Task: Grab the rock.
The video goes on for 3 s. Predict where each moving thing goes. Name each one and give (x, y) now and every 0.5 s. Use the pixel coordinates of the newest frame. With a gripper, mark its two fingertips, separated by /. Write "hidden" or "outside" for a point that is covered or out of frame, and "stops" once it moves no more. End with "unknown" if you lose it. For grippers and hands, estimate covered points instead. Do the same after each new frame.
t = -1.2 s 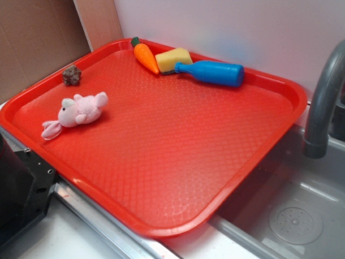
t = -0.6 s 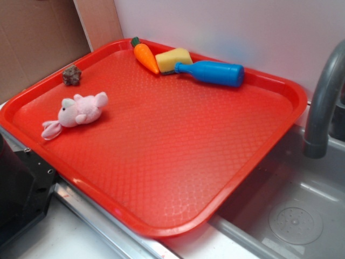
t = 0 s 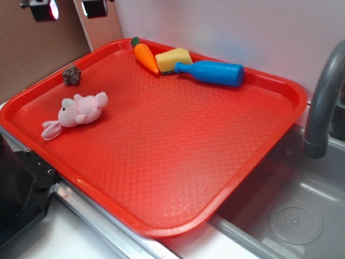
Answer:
robot's right gripper: (53, 19)/(93, 17) (49, 52)/(83, 39) (56, 74)/(86, 59) (64, 86)/(87, 75) (70, 61)/(99, 56) (90, 1)/outside outside

